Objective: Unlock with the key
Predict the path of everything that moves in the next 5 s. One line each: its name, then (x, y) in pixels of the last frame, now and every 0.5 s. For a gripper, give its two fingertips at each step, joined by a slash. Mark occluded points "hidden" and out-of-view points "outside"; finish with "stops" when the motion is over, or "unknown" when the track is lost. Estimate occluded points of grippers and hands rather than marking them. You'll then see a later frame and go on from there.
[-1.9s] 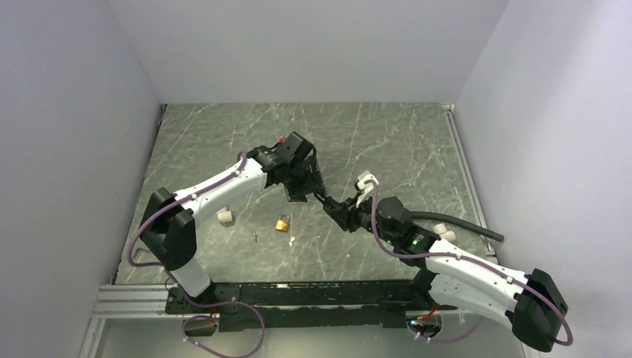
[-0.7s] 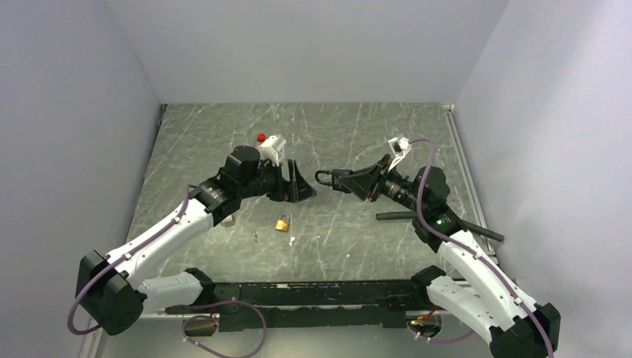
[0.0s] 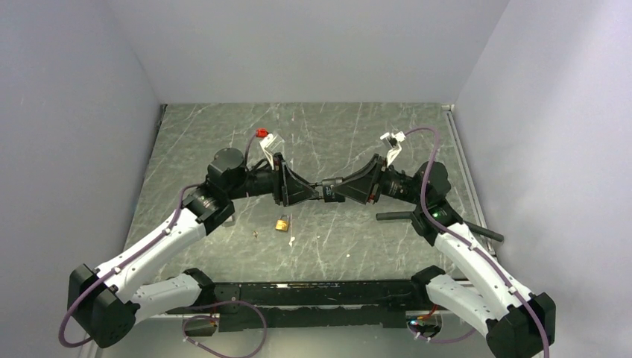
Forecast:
black padlock: (331, 190) (333, 184) (335, 185) (336, 190) (338, 184) stops
robot's left gripper: (314, 187)/(318, 193) (316, 188)/(318, 191) (318, 172)/(320, 175) (310, 159)/(323, 178) (292, 161)/(313, 187) (275, 192)/(300, 209) (245, 212)/(265, 212) (237, 226)/(250, 223) (246, 230)/(256, 228) stops
robot's right gripper: (334, 186)/(335, 183) (332, 175)/(334, 175) (334, 177)/(338, 179) (337, 182)/(341, 185) (345, 167)/(349, 171) (341, 171)/(354, 178) (353, 168)/(376, 177) (358, 170)/(382, 177) stops

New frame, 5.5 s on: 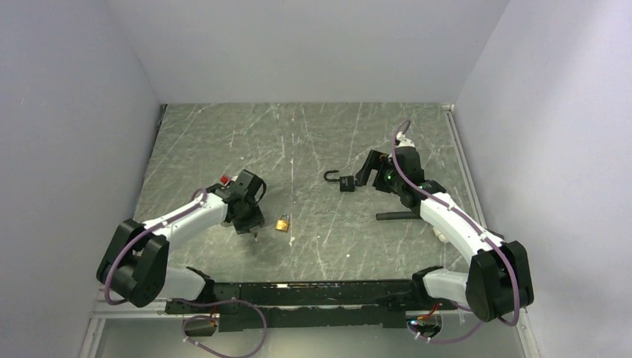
small silver key: (256, 235) (256, 235) (256, 235) (260, 227) (270, 207) (278, 202) (283, 202) (289, 201) (289, 202) (287, 205) (293, 221)
robot's left gripper: (250, 230)/(260, 225) (250, 231)/(257, 228) (253, 230)/(255, 229) (256, 225)/(256, 225) (266, 198)/(266, 198) (284, 198)/(284, 198) (288, 200)/(288, 200) (286, 197)/(286, 197) (285, 198)/(285, 198) (280, 201)/(289, 196) (267, 204)/(284, 205)
robot's right gripper: (358, 175)/(381, 181) (358, 177)/(381, 184) (358, 179)/(381, 185) (354, 181)/(377, 186) (308, 227)/(321, 210) (290, 228)/(299, 207) (287, 208)/(291, 201) (285, 211)/(288, 204) (285, 208)/(288, 203) (287, 207)/(287, 206) (295, 223)/(295, 222)

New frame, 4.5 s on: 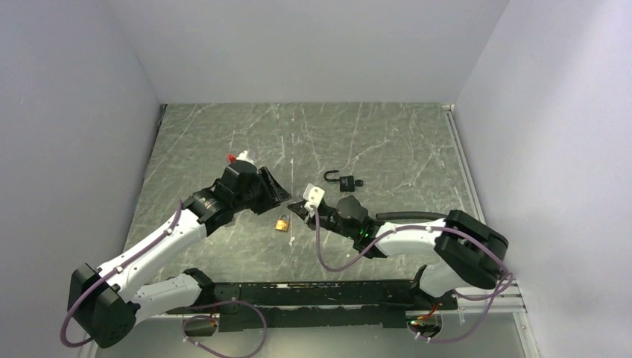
small silver key: (287, 205) (293, 221) (298, 236) (316, 250) (313, 249) (312, 247) (312, 246) (311, 243) (296, 226) (264, 209) (239, 207)
robot's left gripper: (279, 202)/(290, 196) (267, 204)/(285, 205) (294, 215)/(301, 223) (284, 211)/(292, 220) (307, 234)/(308, 244) (310, 238)/(311, 247) (311, 244)/(311, 244) (310, 242)/(310, 242) (298, 227)/(298, 227) (257, 209)/(257, 209) (226, 211)/(226, 211)
robot's right gripper: (287, 207)/(287, 206) (295, 223)/(295, 223) (295, 231)/(295, 231) (318, 250)/(318, 249) (315, 250)/(315, 250) (314, 250)/(314, 249) (314, 250)/(314, 250) (313, 252)/(313, 248) (319, 211)/(334, 192) (304, 203)/(328, 200) (272, 207)/(295, 211)

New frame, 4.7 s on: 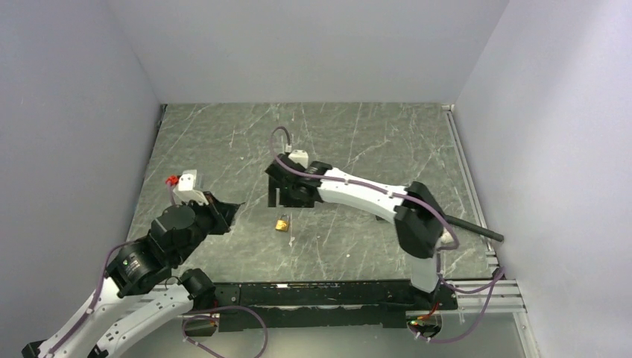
brass padlock: (282, 223) (282, 223) (281, 224) (276, 225) (279, 225) (279, 225) (279, 225) (279, 225) (282, 223) (302, 199) (322, 172)
small silver key: (243, 204) (235, 209) (227, 215) (227, 215) (229, 216) (225, 215) (219, 214) (218, 215) (219, 214) (241, 207) (281, 195)
robot's left gripper: (236, 205)/(236, 205) (222, 213)/(222, 213) (222, 214)/(223, 214) (222, 214)/(222, 214) (225, 215)/(225, 215) (219, 211)/(219, 211) (214, 213)/(215, 213) (214, 213)/(214, 213) (213, 213)/(213, 213) (233, 209)/(233, 209) (281, 191)/(282, 192)
robot's right gripper: (274, 203)/(299, 204) (273, 211)/(295, 216) (275, 220)/(291, 222) (271, 223)/(281, 223) (293, 208)/(295, 208) (265, 219)/(294, 217) (266, 221)/(288, 222) (271, 227)/(290, 228) (279, 228)/(284, 228) (294, 187)/(303, 190) (326, 173)/(332, 179)

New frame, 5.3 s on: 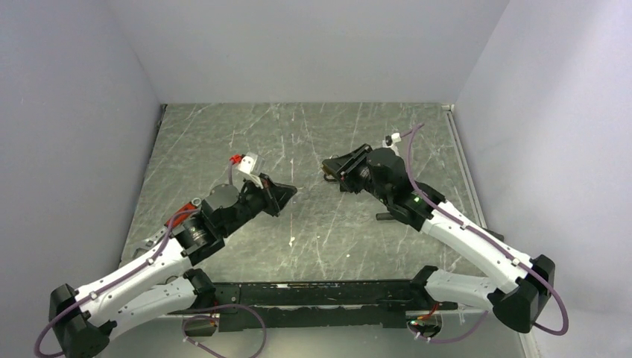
brass padlock: (327, 167) (328, 165) (326, 166) (322, 166) (316, 162) (311, 161) (305, 161) (300, 161) (296, 161) (288, 159) (279, 154)
small silver key: (300, 189) (311, 182) (310, 179) (309, 177) (308, 175) (304, 174) (301, 172) (297, 172) (293, 172) (284, 171) (275, 166)
robot's left gripper: (295, 188)/(295, 188) (306, 183)/(306, 183) (307, 185)/(307, 184) (305, 177)/(305, 177) (303, 177)/(303, 177) (301, 176)/(300, 176) (300, 173)/(300, 173) (296, 173)/(296, 173) (292, 174)/(292, 174) (283, 173)/(283, 173) (273, 169)/(273, 169)
robot's right gripper: (327, 162)/(331, 169) (327, 166)/(330, 167) (321, 172)/(323, 168) (318, 171)/(319, 164) (311, 166)/(312, 159) (308, 167)/(308, 160) (303, 168)/(302, 160) (297, 168)/(295, 160) (294, 173)/(292, 163) (284, 169)/(286, 161) (271, 162)/(276, 157)

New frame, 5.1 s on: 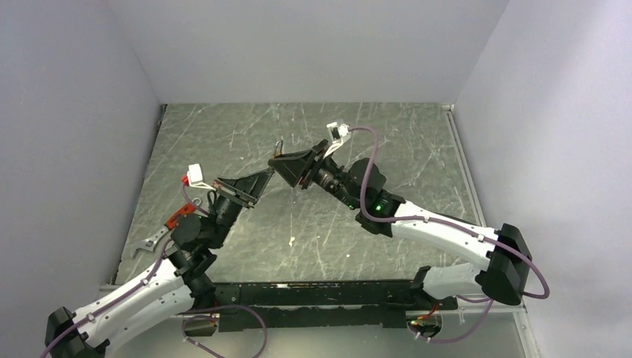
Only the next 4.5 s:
brass padlock: (278, 152) (284, 162) (291, 174) (296, 190) (301, 206) (309, 226) (312, 213) (305, 186) hidden (303, 190)
small silver key: (274, 165) (281, 174) (287, 183) (291, 193) (294, 202) (300, 217) (305, 222) hidden hidden (295, 195)
robot's left gripper: (272, 168)/(272, 168) (264, 182)/(275, 179) (257, 183)/(271, 187) (284, 193)/(294, 200) (293, 196)/(295, 198) (296, 209)/(298, 215) (281, 190)/(297, 215) (219, 187)/(251, 193) (207, 192)/(240, 198) (208, 193)/(241, 198)
robot's right gripper: (270, 161)/(277, 157) (275, 170)/(283, 167) (289, 186)/(296, 179) (294, 209)/(298, 199) (294, 213)/(298, 203) (302, 232)/(301, 221) (313, 227)/(310, 216) (306, 186)/(313, 181) (293, 197)/(315, 184) (300, 189)/(324, 176)

